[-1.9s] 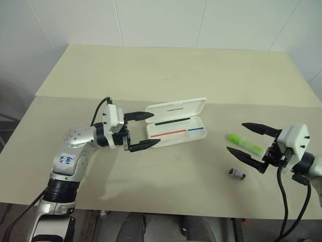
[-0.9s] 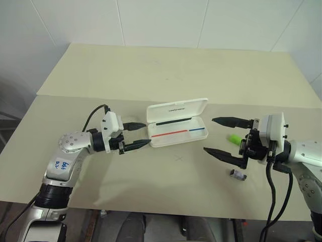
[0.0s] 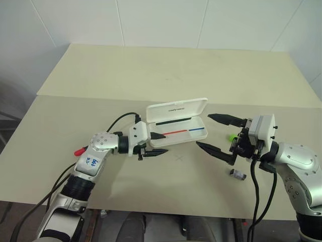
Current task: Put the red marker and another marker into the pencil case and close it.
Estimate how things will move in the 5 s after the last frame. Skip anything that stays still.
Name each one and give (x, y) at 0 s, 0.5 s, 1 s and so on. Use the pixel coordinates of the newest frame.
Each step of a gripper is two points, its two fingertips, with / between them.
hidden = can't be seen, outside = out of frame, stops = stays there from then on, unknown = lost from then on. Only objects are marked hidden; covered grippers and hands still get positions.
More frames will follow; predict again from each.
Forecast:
white pencil case: (177, 123) (177, 123) (179, 125) (180, 130) (182, 137) (183, 143) stops
left gripper: (166, 137)/(168, 150) (165, 138)/(167, 150) (166, 144)/(167, 149) (166, 148)/(166, 151) (166, 155)/(166, 158) (166, 160)/(166, 163) (147, 152)/(150, 161) (128, 144)/(135, 160) (103, 134)/(116, 152) (90, 137)/(102, 154) (91, 140)/(100, 155)
right gripper: (208, 115)/(196, 142) (208, 110)/(195, 136) (208, 106)/(194, 134) (211, 109)/(197, 136) (218, 119)/(206, 147) (224, 128)/(213, 154) (218, 121)/(207, 149) (211, 114)/(201, 144) (201, 107)/(192, 139) (199, 107)/(191, 138) (198, 105)/(190, 136)

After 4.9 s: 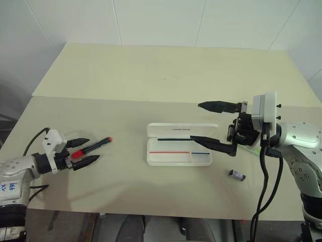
red-capped black marker: (93, 147) (94, 146) (103, 151) (117, 155) (141, 154) (161, 148) (172, 142) (170, 147) (166, 155) (167, 156) (172, 147)
left gripper: (90, 140)/(100, 156) (95, 140)/(102, 151) (105, 146)/(109, 154) (120, 151)/(123, 157) (144, 150)/(146, 157) (163, 145)/(165, 152) (174, 138)/(175, 145) (171, 143)/(172, 151) (167, 151)/(167, 159) (170, 152)/(170, 159) (175, 143)/(175, 150)
right gripper: (198, 105)/(190, 136) (200, 105)/(191, 136) (201, 106)/(192, 137) (202, 108)/(193, 139) (204, 111)/(194, 141) (206, 109)/(194, 139) (206, 106)/(193, 136) (206, 107)/(192, 136) (206, 107)/(192, 136) (204, 109)/(191, 137) (210, 115)/(198, 144)

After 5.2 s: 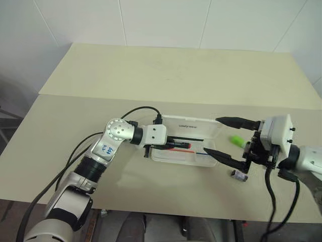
white pencil case: (187, 141) (186, 142) (186, 143) (186, 144) (186, 144) (184, 143) (182, 142) (181, 142) stops
green highlighter: (249, 146) (249, 146) (249, 146) (249, 146) (248, 146) (246, 144) (244, 143) (242, 142) (237, 146) (194, 156) (173, 157)
small purple and black eraser: (239, 176) (239, 176) (239, 176) (239, 176) (239, 176) (237, 174) (235, 171) (233, 169) stops
left gripper: (175, 141)/(175, 147) (178, 140)/(177, 153) (180, 142)/(178, 161) (175, 141)/(173, 167) (164, 140)/(163, 172) (166, 136)/(165, 168) (166, 133)/(166, 164) (166, 129)/(166, 160) (157, 132)/(156, 161) (139, 139)/(138, 167) (137, 139)/(136, 167)
right gripper: (215, 119)/(203, 148) (216, 125)/(206, 154) (215, 126)/(205, 155) (220, 130)/(210, 158) (244, 143)/(233, 165) (249, 130)/(238, 149) (248, 136)/(240, 148) (247, 140)/(242, 147) (242, 144)/(238, 152) (199, 152)/(198, 164) (177, 152)/(177, 163)

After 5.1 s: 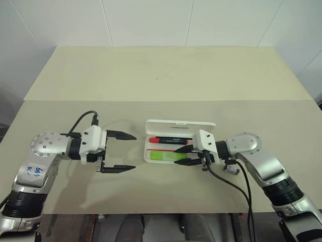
small purple and black eraser: (231, 170) (229, 168) (229, 168) (229, 168) (229, 168) (230, 168) (232, 166) (227, 158) (210, 148) (196, 153) (195, 155)
left gripper: (137, 139)/(136, 167) (137, 139)/(137, 167) (142, 139)/(141, 168) (147, 139)/(146, 168) (154, 140)/(152, 170) (163, 141)/(159, 171) (162, 140)/(158, 170) (159, 138)/(157, 168) (157, 139)/(155, 169) (156, 140)/(155, 170) (154, 139)/(153, 169)
right gripper: (174, 152)/(174, 162) (168, 150)/(167, 161) (189, 150)/(185, 163) (217, 151)/(208, 166) (239, 152)/(227, 170) (235, 156)/(226, 171) (231, 160)/(226, 168) (228, 156)/(224, 161) (211, 146)/(208, 152) (197, 147)/(196, 157) (202, 142)/(200, 159)

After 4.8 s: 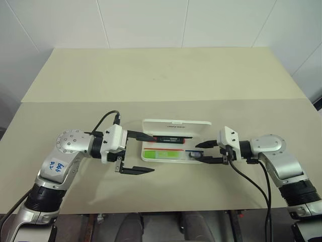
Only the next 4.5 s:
white pencil case: (175, 141) (174, 141) (174, 141) (174, 141) (174, 141) (174, 145) (175, 147) (174, 148) stops
left gripper: (156, 140)/(155, 170) (150, 138)/(149, 167) (143, 140)/(142, 161) (134, 138)/(134, 140) (122, 109)/(123, 111) (150, 120)/(150, 122) (154, 140)/(154, 142) (163, 148)/(162, 150) (163, 146)/(163, 150) (157, 135)/(157, 144)
right gripper: (195, 146)/(195, 159) (212, 136)/(208, 158) (220, 132)/(214, 162) (214, 140)/(211, 170) (215, 137)/(210, 166) (214, 134)/(207, 162) (214, 131)/(206, 159) (213, 128)/(204, 155) (211, 126)/(201, 153) (208, 125)/(198, 151)

